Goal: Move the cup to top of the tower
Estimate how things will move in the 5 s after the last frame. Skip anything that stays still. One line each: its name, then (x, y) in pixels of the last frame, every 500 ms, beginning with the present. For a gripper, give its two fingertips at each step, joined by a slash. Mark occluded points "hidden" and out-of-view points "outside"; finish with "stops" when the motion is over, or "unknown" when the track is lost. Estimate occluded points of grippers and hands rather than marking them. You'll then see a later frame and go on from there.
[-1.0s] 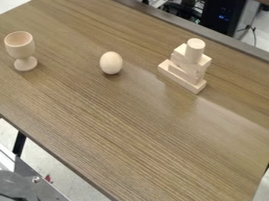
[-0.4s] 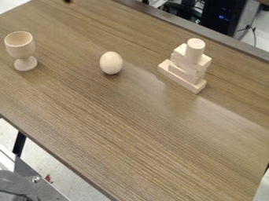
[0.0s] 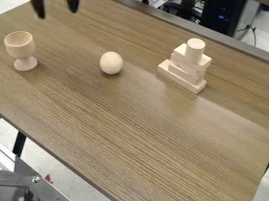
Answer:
wooden goblet cup: (21, 50) (21, 50) (21, 49) (20, 48) (20, 37) (40, 8) (79, 0) (116, 1) (144, 5) (172, 9) (200, 13)
black gripper: (42, 18)/(74, 12) (26, 30)/(56, 24) (22, 37)/(47, 32) (26, 40)/(38, 39) (26, 30)/(36, 30) outside outside outside outside outside outside

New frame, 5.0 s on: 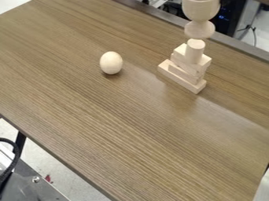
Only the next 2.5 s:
wooden goblet cup: (200, 13) (202, 19) (204, 20) (206, 20) (203, 19) (202, 20)

